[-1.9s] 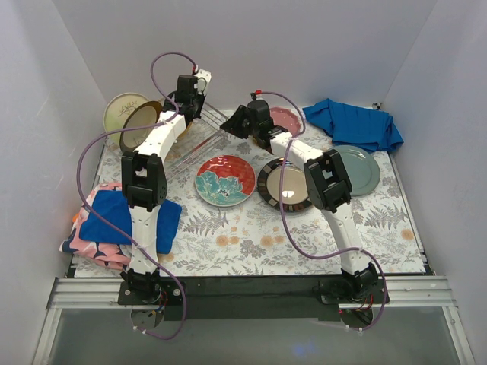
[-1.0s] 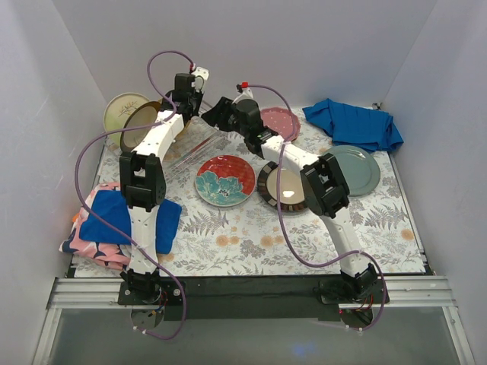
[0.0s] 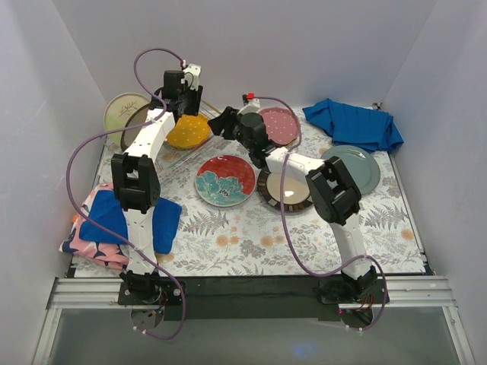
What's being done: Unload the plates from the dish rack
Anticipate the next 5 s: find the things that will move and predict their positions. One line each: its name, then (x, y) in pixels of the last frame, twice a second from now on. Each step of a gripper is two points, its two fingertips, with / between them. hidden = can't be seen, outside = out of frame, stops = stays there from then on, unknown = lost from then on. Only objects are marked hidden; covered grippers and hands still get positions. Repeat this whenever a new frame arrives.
yellow polka-dot plate: (187, 131) (188, 132) (186, 130) (182, 127) (181, 126) (181, 126) (181, 124) (181, 123) (181, 122) (183, 117) (188, 109)
robot's left gripper: (189, 106)/(198, 108) (207, 125)/(216, 128) (205, 132)/(211, 136) (205, 132)/(206, 133) (205, 131)/(206, 132) (204, 131)/(205, 132) (202, 127)/(204, 128) (201, 127)/(203, 128) (204, 124)/(206, 125) (206, 114)/(208, 115) (207, 111)/(209, 112)
robot's right gripper: (210, 121)/(221, 123) (232, 115)/(244, 116) (242, 118)/(252, 120) (245, 116)/(254, 119) (247, 115)/(255, 118) (244, 117)/(252, 120) (243, 117)/(250, 120) (243, 118)/(250, 120) (238, 113)/(245, 115) (231, 117)/(238, 120) (231, 118)/(237, 121)

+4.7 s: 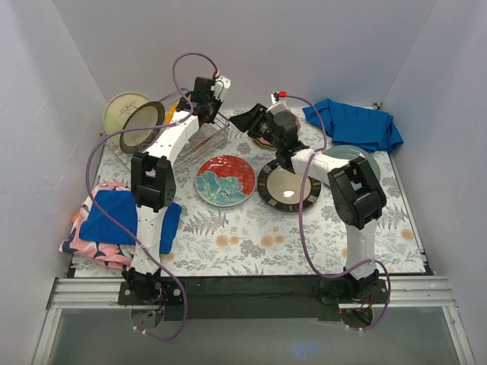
yellow polka-dot plate: (183, 114) (193, 110) (207, 113) (223, 116) (238, 119) (252, 116) (265, 118) (275, 119) (276, 122) stops
robot's left gripper: (206, 114)/(208, 115) (207, 109)/(209, 110) (231, 120)/(232, 122) (255, 137)/(256, 139) (257, 133)/(258, 135) (268, 138)/(270, 140) (264, 139)/(275, 151) (249, 137)/(268, 149) (242, 131)/(262, 141) (230, 115)/(251, 125) (194, 97)/(215, 104)
robot's right gripper: (231, 118)/(237, 121) (231, 118)/(238, 121) (255, 116)/(263, 123) (259, 117)/(266, 124) (267, 121)/(274, 128) (272, 129)/(272, 129) (285, 129)/(285, 130) (293, 127)/(294, 127) (294, 128)/(295, 130) (295, 125)/(300, 129) (298, 126)/(300, 127)

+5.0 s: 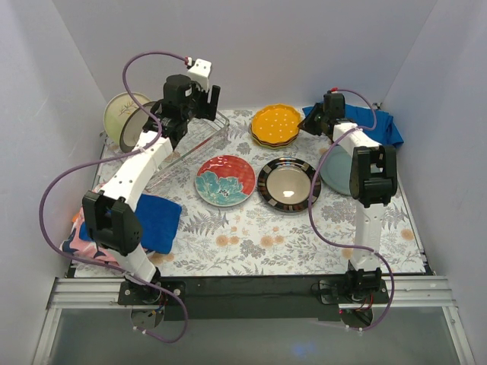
robot's left gripper: (194, 97)/(215, 104) (149, 91)/(167, 98) (146, 99)/(159, 108) (143, 108)/(155, 116) (142, 103)/(154, 112) (115, 82)/(130, 90) (121, 99)/(135, 105) (124, 105)/(135, 110) (134, 108)/(141, 112) (142, 112)/(150, 118) (146, 112)/(150, 115)
robot's right gripper: (298, 126)/(300, 127) (301, 125)/(312, 131) (303, 129)/(314, 134) (305, 123)/(316, 127) stops

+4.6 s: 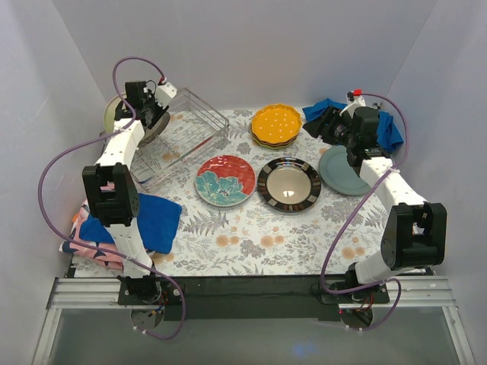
robot's left gripper: (143, 113)/(151, 119) (145, 111)/(146, 113) (147, 110)/(149, 112) (149, 107)/(150, 109) (149, 105)/(151, 107) (149, 103)/(151, 106) (144, 103)/(146, 105) (140, 102)/(142, 104) stops
robot's right gripper: (305, 125)/(316, 129) (305, 125)/(316, 128) (303, 125)/(314, 129) (298, 129)/(308, 132) (298, 128)/(309, 132) (300, 120)/(311, 124) (298, 120)/(309, 123) (292, 116)/(303, 119) (232, 125)/(240, 131) (221, 120)/(228, 127) (220, 127)/(225, 132)

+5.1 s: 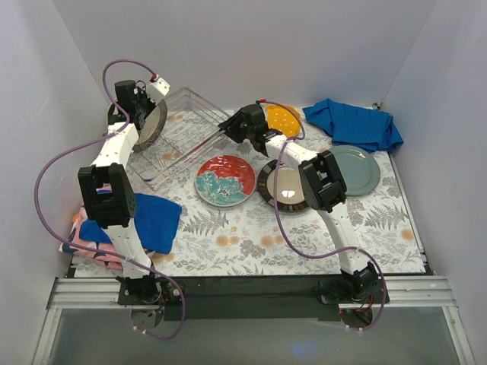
robot's left gripper: (138, 105)/(141, 107) (134, 104)/(137, 106) (134, 103)/(136, 105) (132, 103)/(135, 105) (131, 101)/(135, 104) (128, 102)/(132, 105) (126, 102)/(130, 104) (125, 101)/(130, 104) (124, 103)/(129, 105) (128, 100)/(133, 102) (128, 101)/(132, 103)

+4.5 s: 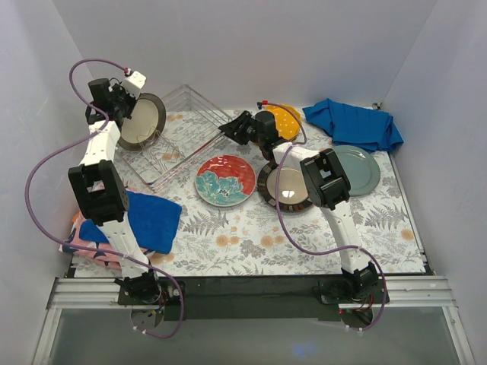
cream plate with plain dark rim: (142, 122) (145, 120) (148, 117) (152, 114) (156, 111) (161, 108) (164, 104) (168, 95) (187, 91) (215, 104) (245, 135)
robot's left gripper: (128, 100)/(132, 103) (128, 101)/(133, 103) (140, 94)/(144, 96) (137, 93)/(140, 95) (142, 91)/(146, 93) (152, 79)/(155, 81) (158, 90)/(160, 92) (160, 77)/(162, 79) (176, 75)/(179, 76) (188, 71)/(190, 72) (227, 122)/(229, 122)
robot's right gripper: (222, 129)/(226, 133) (222, 129)/(226, 133) (225, 127)/(229, 130) (226, 126)/(231, 129) (226, 125)/(230, 128) (224, 124)/(224, 124) (224, 136)/(224, 136) (233, 138)/(233, 138) (256, 123)/(260, 125) (272, 145)/(280, 146) (321, 141)/(332, 143)

